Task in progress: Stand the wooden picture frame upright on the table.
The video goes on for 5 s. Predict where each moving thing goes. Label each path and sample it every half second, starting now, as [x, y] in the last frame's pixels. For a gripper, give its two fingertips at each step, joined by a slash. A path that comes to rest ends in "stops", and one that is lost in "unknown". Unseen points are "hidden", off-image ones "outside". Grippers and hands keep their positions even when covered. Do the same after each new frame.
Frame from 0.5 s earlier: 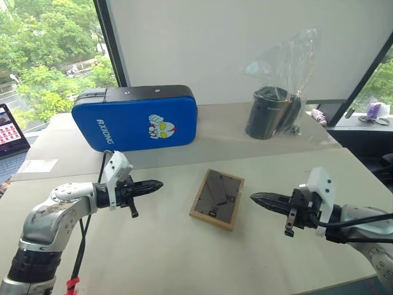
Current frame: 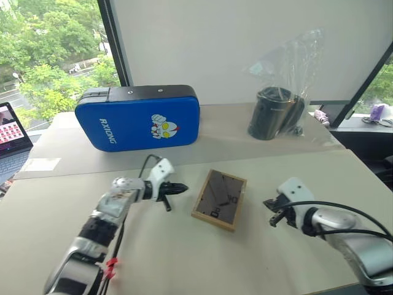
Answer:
wooden picture frame: [218, 200] [209, 202] [200, 205] [192, 208] [192, 208] [193, 206] [195, 206] stops
left gripper: [188, 187]/[188, 189] [174, 191]/[174, 201] [161, 196]/[160, 213] [156, 199]/[154, 226] [176, 202]/[173, 224] [177, 211]/[176, 222] [179, 211]/[177, 221] stops
right gripper: [263, 203]/[264, 202] [247, 207]/[248, 206] [231, 212]/[232, 211] [216, 221]/[217, 219] [213, 219]/[214, 217] [219, 213]/[220, 211] [197, 197]/[206, 188] [183, 200]/[192, 189] [185, 206]/[194, 193] [204, 198]/[215, 196] [218, 199]/[223, 225]

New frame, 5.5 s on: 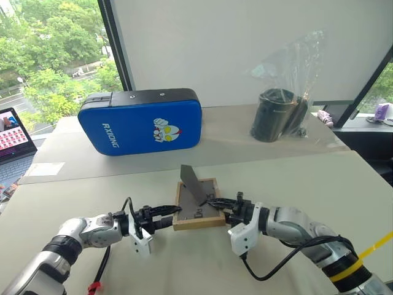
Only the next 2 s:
wooden picture frame: [198, 203] [202, 186] [212, 180] [215, 188] [218, 195]
left gripper: [182, 208]/[180, 219] [169, 189]/[175, 210] [156, 188]/[167, 208] [154, 192]/[166, 212] [149, 194]/[163, 213]
right gripper: [207, 202]/[211, 214] [212, 186]/[216, 198] [225, 178]/[228, 183] [233, 187]/[238, 182] [251, 197]/[257, 184]

